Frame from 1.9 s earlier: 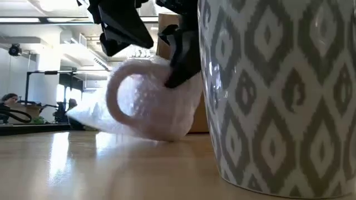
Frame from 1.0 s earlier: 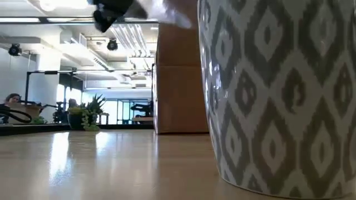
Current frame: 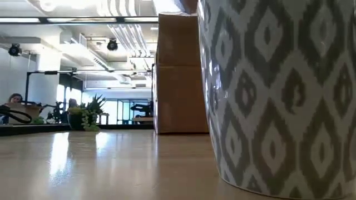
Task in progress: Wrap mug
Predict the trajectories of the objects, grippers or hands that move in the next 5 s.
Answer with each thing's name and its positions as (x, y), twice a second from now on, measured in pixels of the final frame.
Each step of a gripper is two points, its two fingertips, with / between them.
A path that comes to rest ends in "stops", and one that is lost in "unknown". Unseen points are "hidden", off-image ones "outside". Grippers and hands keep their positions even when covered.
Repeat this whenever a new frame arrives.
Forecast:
cardboard box: (205, 74) (203, 75) (202, 75) (197, 75) stops
right gripper: outside outside (195, 31)/(201, 31) (187, 38)/(195, 38) (186, 36)/(197, 36) outside outside outside outside outside outside

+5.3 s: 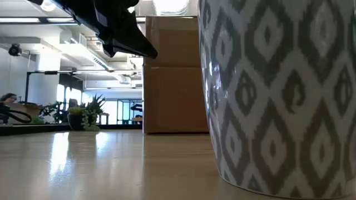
left gripper: (157, 54)/(155, 58) (157, 54)/(155, 58) (157, 54)/(155, 58) (157, 54)/(155, 58) (157, 54)/(155, 58) (157, 54)/(155, 57) (157, 54)/(155, 57) (157, 54)/(155, 57) (161, 41)/(159, 45) (174, 10)/(170, 11) (191, 11)/(186, 15)

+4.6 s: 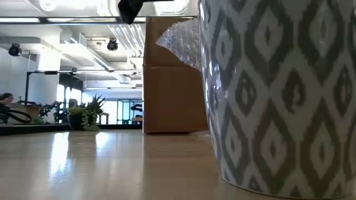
bubble wrap sheet: (228, 72) (226, 71) (222, 70) (217, 67) (199, 67) (178, 67) (168, 68) (168, 68) (174, 69) (157, 75) (139, 81)
left gripper: (178, 0)/(174, 0) (195, 14)/(189, 19) (214, 31)/(210, 34) (214, 22)/(211, 26) outside outside outside outside outside outside (31, 27)/(25, 29)

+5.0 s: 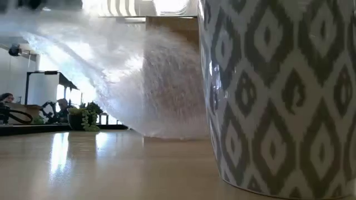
bubble wrap sheet: (139, 81) (114, 103) (114, 106) (142, 122) (149, 127) (150, 127) (150, 128) (150, 129) (150, 129) (150, 131) (156, 132)
gray and white patterned mug: (283, 93) (283, 93) (283, 93) (283, 93) (271, 75) (213, 62) (154, 87) (153, 98) (143, 101) (128, 104) (128, 104)
left gripper: (31, 27)/(25, 29) outside outside outside outside (51, 38)/(57, 38) (52, 37)/(58, 36) (60, 31)/(66, 30) (65, 30)/(71, 28) (70, 34)/(76, 33) (43, 88)/(51, 86)
right gripper: outside outside outside outside outside outside (167, 73)/(177, 73) (159, 83)/(170, 84) (161, 76)/(171, 76) (187, 56)/(191, 55) (265, 132)/(278, 133)

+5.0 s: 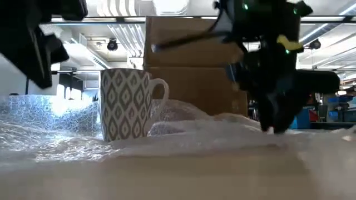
bubble wrap sheet: (156, 132) (170, 136) (170, 136) (170, 137) (165, 132) (156, 122) (147, 112) (144, 111) (142, 113) (145, 116) (145, 116)
gray and white patterned mug: (128, 104) (165, 102) stops
left gripper: (43, 88)/(51, 86) (30, 129)/(39, 126) (54, 107)/(61, 104) (79, 85)/(84, 81) (98, 66)/(102, 62) (114, 49)/(118, 45) (130, 32)/(134, 28) (141, 48)/(145, 45) (150, 72)/(154, 69) (156, 56)/(159, 52) (151, 72)/(155, 69)
right gripper: (265, 132)/(278, 133) (340, 132)/(355, 136) (347, 134)/(355, 136) (353, 135)/(355, 136) (321, 112)/(322, 113) (262, 73)/(266, 74) (204, 33)/(209, 34) (183, 37)/(189, 39) (171, 53)/(178, 54) (166, 69)/(172, 70) (168, 67)/(175, 68)

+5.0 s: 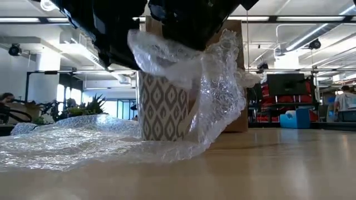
bubble wrap sheet: (145, 116) (146, 113) (145, 113) (143, 113) (142, 112) (140, 113) (149, 118) (151, 119) (151, 120) (149, 126) (146, 135)
gray and white patterned mug: (166, 104) (165, 105) (165, 104) (165, 103) (165, 103) (168, 103) (160, 99) (160, 99) (161, 100) (163, 102) (165, 104)
left gripper: (151, 72)/(155, 69) (147, 78)/(151, 73) (150, 73)/(155, 69) (154, 69)/(158, 65) (157, 67)/(161, 63) (156, 74)/(160, 70) (140, 79)/(147, 73) (140, 79)/(147, 73) (142, 80)/(149, 75) (146, 69)/(152, 65) (150, 55)/(155, 51)
right gripper: (168, 67)/(175, 68) (181, 46)/(192, 47) (177, 47)/(187, 49) (174, 49)/(183, 51) (172, 50)/(179, 52) (174, 50)/(181, 52) (190, 42)/(199, 44) (192, 40)/(200, 44) (152, 39)/(161, 43) (157, 47)/(166, 50) (176, 58)/(183, 59)

